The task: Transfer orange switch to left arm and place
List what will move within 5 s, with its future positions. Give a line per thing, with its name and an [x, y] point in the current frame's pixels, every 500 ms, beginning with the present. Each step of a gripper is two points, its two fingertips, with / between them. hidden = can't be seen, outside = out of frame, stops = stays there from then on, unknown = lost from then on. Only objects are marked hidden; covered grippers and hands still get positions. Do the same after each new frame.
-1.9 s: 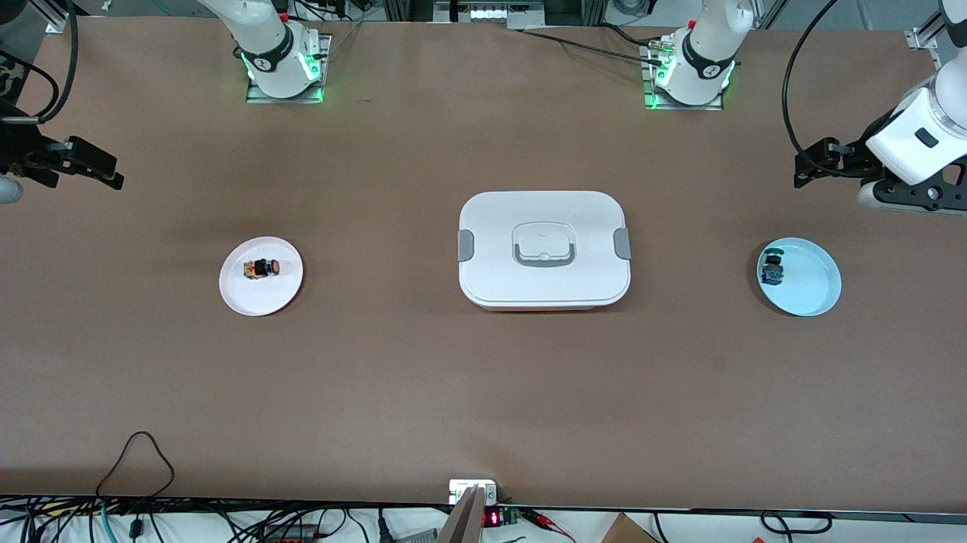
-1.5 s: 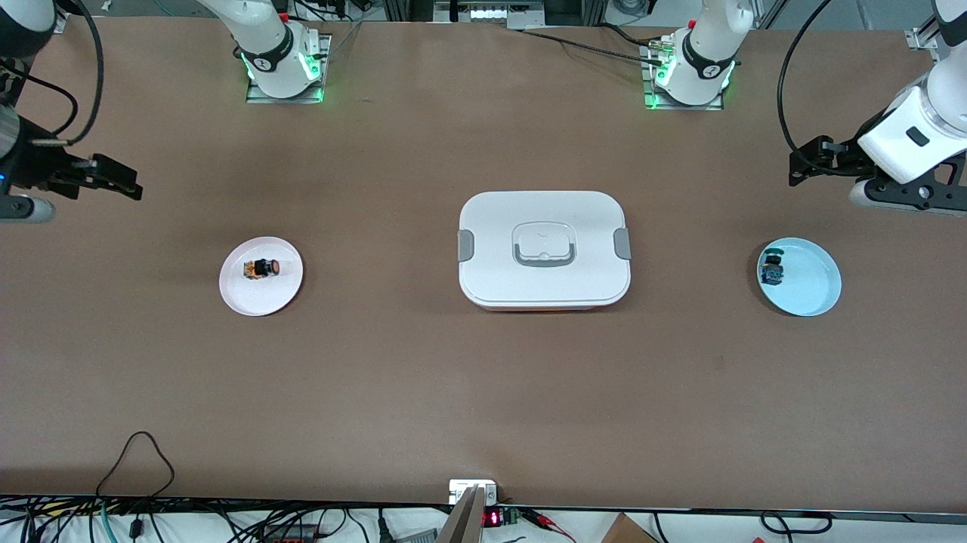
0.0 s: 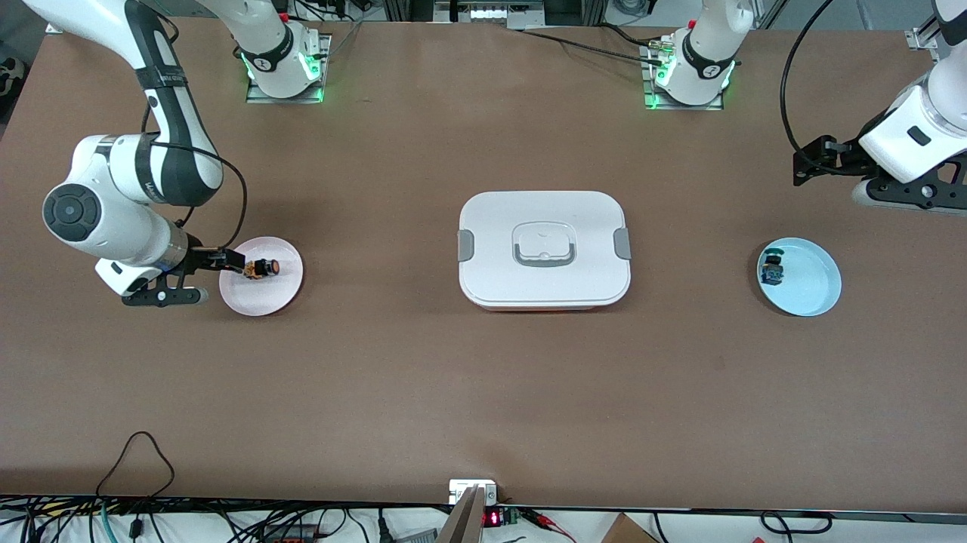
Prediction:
orange and black switch: [261, 268] [261, 268] [261, 268] [261, 268] [261, 268] [261, 268] [260, 269] [248, 272] [248, 276] [289, 273] [333, 245]
robot's left gripper: [797, 180]/[859, 187] [798, 182]/[860, 189] [798, 182]/[860, 189] [798, 182]/[860, 189] [798, 182]/[860, 189] [799, 183]/[861, 189] [799, 183]/[861, 189] [798, 182]/[860, 189] [802, 177]/[863, 182] [801, 175]/[862, 181] [771, 151]/[823, 161]
robot's right gripper: [193, 269]/[237, 269] [216, 271]/[257, 270] [233, 267]/[272, 266] [237, 267]/[275, 263] [239, 270]/[276, 263] [242, 269]/[277, 263] [246, 269]/[274, 264] [236, 278]/[265, 273] [219, 294]/[253, 283] [279, 281]/[315, 260] [316, 267]/[348, 234]

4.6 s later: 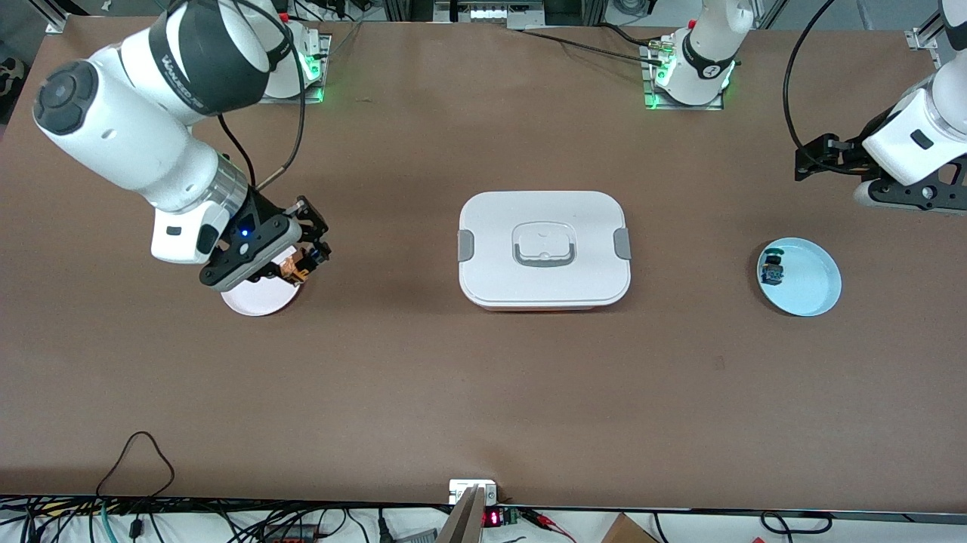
orange and black switch: [301, 264] [345, 238] [412, 207] [471, 181] [518, 166] [534, 170] [542, 167] stops
robot's left gripper: [798, 175]/[859, 181] [764, 144]/[810, 155] [735, 132]/[753, 148] [685, 157]/[686, 172] [657, 153]/[644, 168] [586, 160]/[582, 176] [578, 170]/[576, 188] [544, 158]/[547, 174] [534, 160]/[537, 169] stops
robot's right gripper: [289, 276]/[324, 252] [333, 261]/[361, 225] [412, 234]/[425, 186] [479, 215]/[481, 163] [531, 193]/[531, 141] [547, 198]/[547, 147] [555, 193]/[554, 143] [555, 194]/[554, 144] [554, 195]/[554, 144] [554, 195]/[554, 144] [547, 204]/[548, 137]

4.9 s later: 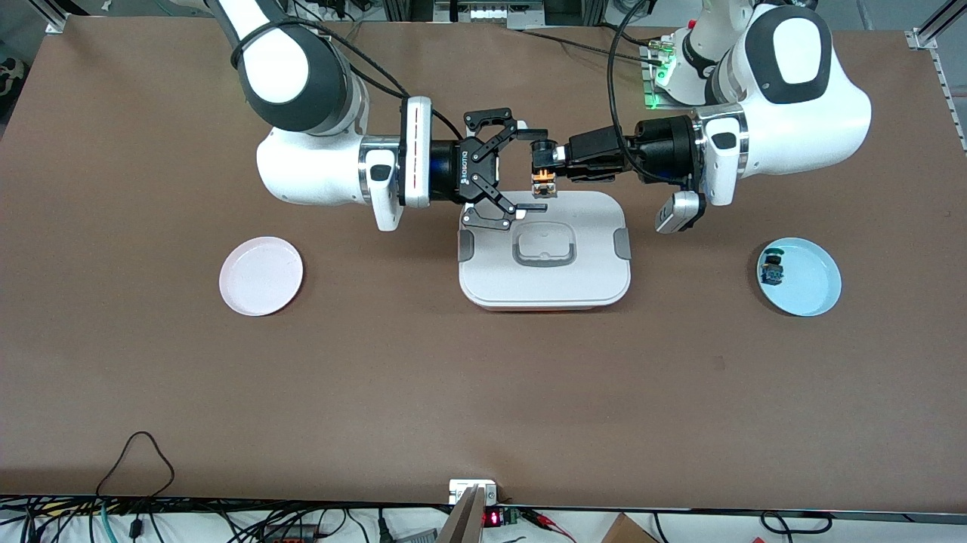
orange and black switch: [544, 169] [563, 173] [621, 172] [689, 189] [746, 219] [803, 249] [831, 269] [817, 274] stops
robot's left gripper: [536, 161]/[538, 170] [555, 165]/[558, 175] [614, 162]/[622, 174] [682, 176]/[692, 191] [751, 190]/[762, 207] [833, 233]/[842, 252] [831, 270]/[835, 287] [816, 270]/[820, 287] [811, 272]/[815, 288] [812, 267]/[817, 292] [836, 251]/[843, 290]
robot's right gripper: [547, 204]/[548, 137] [544, 207]/[545, 140] [486, 228]/[491, 160] [374, 247]/[372, 182] [340, 233]/[339, 183] [297, 234]/[321, 212] [231, 221]/[277, 213] [161, 232]/[218, 225] [121, 223]/[178, 228] [95, 210]/[152, 217] [79, 219]/[136, 228]

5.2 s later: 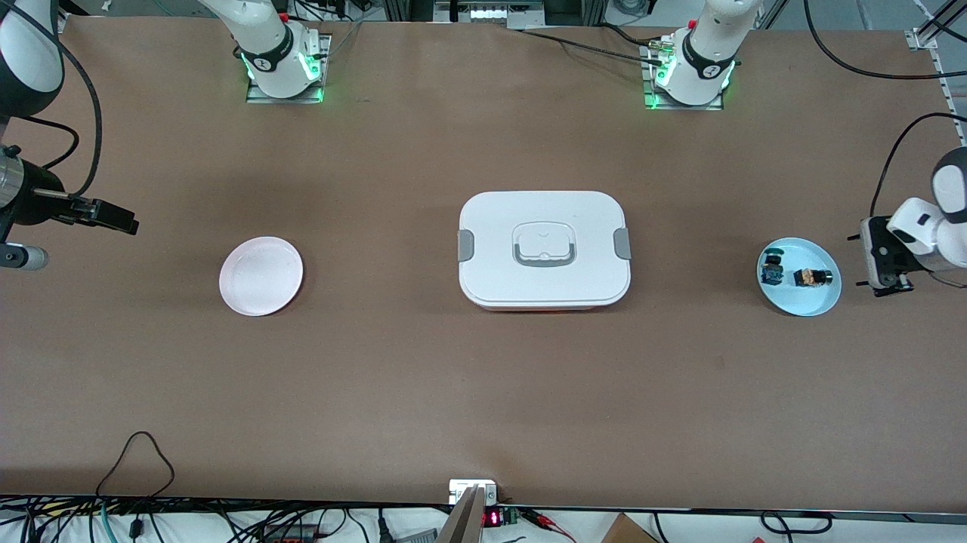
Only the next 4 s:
robot's left gripper: [852, 241]/[860, 282] [861, 231]/[882, 273] [804, 224]/[840, 258] [746, 216]/[798, 231] [794, 221]/[853, 221] [798, 225]/[857, 223] [793, 215]/[852, 214] [792, 213]/[851, 211] [790, 206]/[848, 204]
robot's right gripper: [77, 218]/[133, 228] [81, 205]/[137, 214] [83, 182]/[140, 187] [72, 175]/[131, 179] [69, 169]/[129, 171] stops

